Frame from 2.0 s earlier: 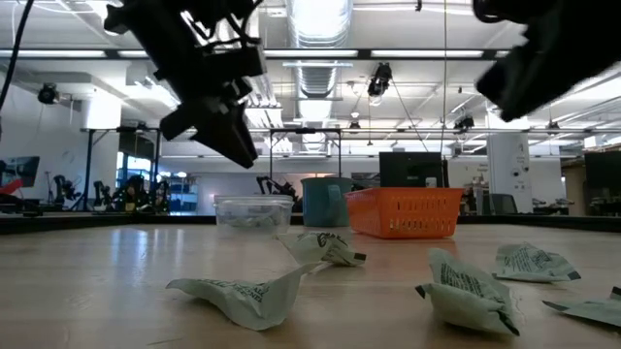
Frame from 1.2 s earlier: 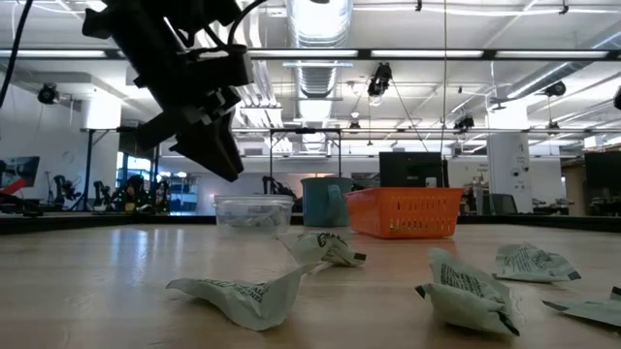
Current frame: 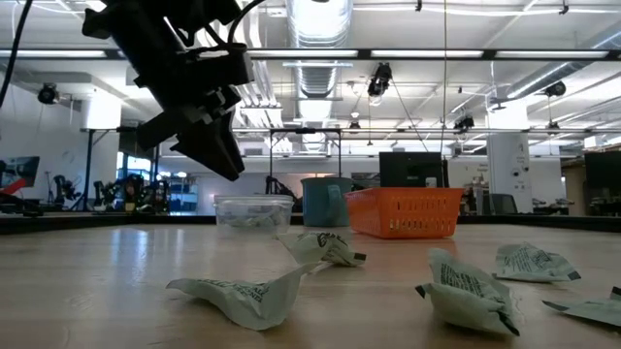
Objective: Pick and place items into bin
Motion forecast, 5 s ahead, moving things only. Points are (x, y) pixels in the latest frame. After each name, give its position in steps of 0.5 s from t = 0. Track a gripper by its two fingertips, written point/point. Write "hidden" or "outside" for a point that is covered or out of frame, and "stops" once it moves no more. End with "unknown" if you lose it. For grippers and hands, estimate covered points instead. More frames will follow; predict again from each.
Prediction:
white printed sachet: hidden hidden hidden (576, 173) (447, 161) (401, 139) (397, 155) (391, 160) hidden hidden hidden
robot's left gripper: (238, 167)/(233, 173) (238, 167)/(233, 173) (237, 168)/(232, 174) (231, 160)/(226, 166) (195, 123)/(189, 125) (192, 117)/(186, 119) (193, 118)/(188, 120) (197, 115)/(192, 116) (173, 140)/(163, 139) (31, 183)/outside outside
robot's right gripper: outside outside outside (610, 191)/(610, 191) (456, 170)/(456, 170) (403, 141)/(403, 141) (410, 164)/(410, 164) (405, 169)/(406, 166) (404, 167)/(405, 158) (406, 132)/(405, 126) (405, 129)/(404, 124)

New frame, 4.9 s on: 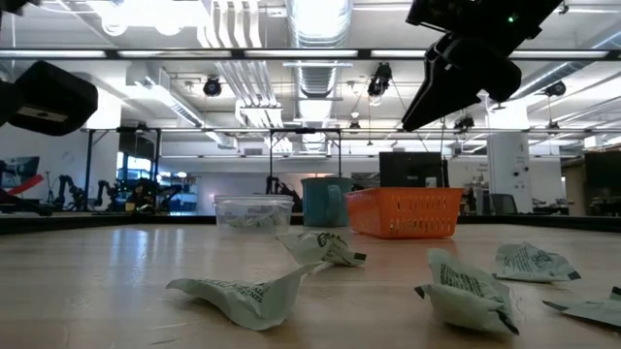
white printed sachet: hidden hidden hidden hidden hidden hidden (51, 184) (155, 179) (259, 174) (259, 207) (259, 216)
robot's left gripper: outside outside outside outside outside outside (80, 186)/(80, 186) (225, 151)/(225, 151) (256, 170)/(256, 170) (257, 169)/(255, 173) (257, 133)/(253, 141)

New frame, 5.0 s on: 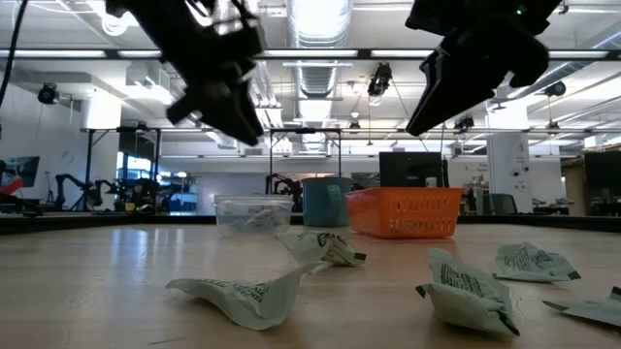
white printed sachet: (535, 264) (535, 264) (535, 264) (535, 264) (535, 264) (538, 258) (537, 254) (495, 198) (399, 141) (394, 169) hidden
robot's left gripper: (257, 133)/(253, 141) (216, 105)/(207, 107) (207, 103)/(198, 105) (210, 102)/(201, 103) (210, 103)/(200, 104) (209, 103)/(200, 105) (209, 103)/(200, 105) (209, 103)/(200, 105) (209, 103)/(200, 105) (209, 103)/(200, 105) (210, 110)/(200, 112)
robot's right gripper: (411, 133)/(409, 133) (430, 152)/(424, 154) (489, 159)/(475, 165) (513, 141)/(479, 151) (548, 249)/(488, 242) (561, 276)/(510, 264) (541, 270)/(525, 266) (516, 215)/(509, 215) (398, 140)/(397, 138) (397, 172)/(397, 170) (398, 180)/(399, 171)

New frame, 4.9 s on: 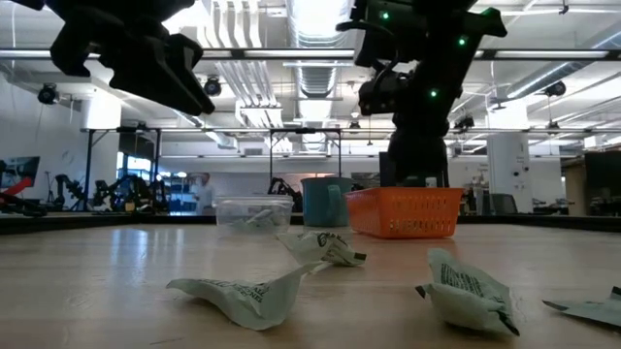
white printed sachet: (321, 250) (321, 250) (321, 250) (321, 250) (321, 250) (321, 250) (324, 248) (329, 241) (327, 250) (331, 250) (334, 249)
robot's left gripper: (210, 109)/(200, 110) (216, 108)/(200, 105) (252, 148)/(226, 149) (274, 191)/(251, 193) (273, 232)/(256, 232) (278, 223)/(266, 218) (291, 248)/(280, 247) (297, 241)/(287, 239) (288, 252)/(279, 249) (282, 251)/(268, 242) (292, 244)/(282, 234)
robot's right gripper: (398, 179)/(399, 172) (403, 167)/(402, 158) (424, 117)/(419, 113) (442, 98)/(435, 97) (442, 98)/(435, 96) stops

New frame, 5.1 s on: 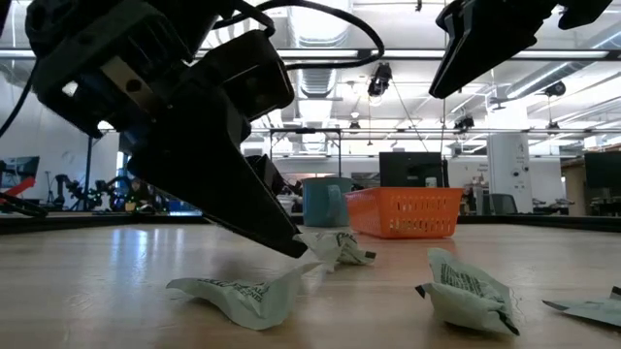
white printed sachet: (334, 249) (334, 249) (334, 249) (328, 250) (324, 250) (311, 224) (283, 152) (267, 140) (265, 183) (263, 209) (263, 209)
robot's left gripper: (293, 244)/(282, 234) (304, 205)/(285, 201) (333, 173)/(303, 177) (346, 208)/(310, 220) (338, 250)/(303, 264) (323, 240)/(312, 243) (284, 142)/(279, 143) (261, 145)/(260, 147) (266, 163)/(265, 169) (259, 148)/(252, 148) (237, 119)/(221, 117)
robot's right gripper: (437, 96)/(434, 95) (437, 97)/(434, 96) (439, 101)/(435, 100) (439, 103)/(435, 102) (438, 103)/(435, 102) (439, 104)/(435, 103) (439, 104)/(435, 103) (439, 105)/(435, 104) (440, 106)/(436, 105) (438, 110)/(433, 112) (460, 109)/(445, 117)

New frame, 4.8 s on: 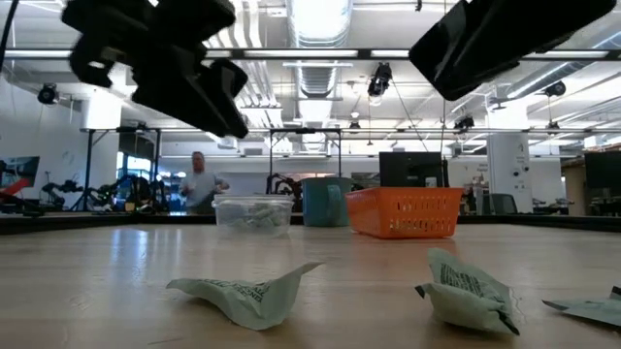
white printed sachet: (468, 294) (468, 294) (468, 294) (468, 294) (468, 293) (472, 263) (433, 166) (377, 113) (399, 157) hidden hidden
robot's left gripper: (242, 134)/(228, 133) (228, 111)/(210, 107) (224, 108)/(206, 104) (222, 107)/(203, 103) (221, 106)/(201, 102) (221, 106)/(201, 101) (177, 83)/(155, 78) (177, 27)/(158, 26) outside (224, 33)/(214, 33) (255, 80)/(235, 67)
robot's right gripper: (460, 76)/(446, 86) (472, 156)/(441, 168) (492, 204)/(434, 219) (488, 243)/(426, 253) (499, 296)/(435, 295) (484, 302)/(473, 301) (383, 128)/(383, 128) (367, 97)/(367, 97) (409, 161)/(409, 161) (405, 167)/(402, 163) (423, 158)/(409, 160)

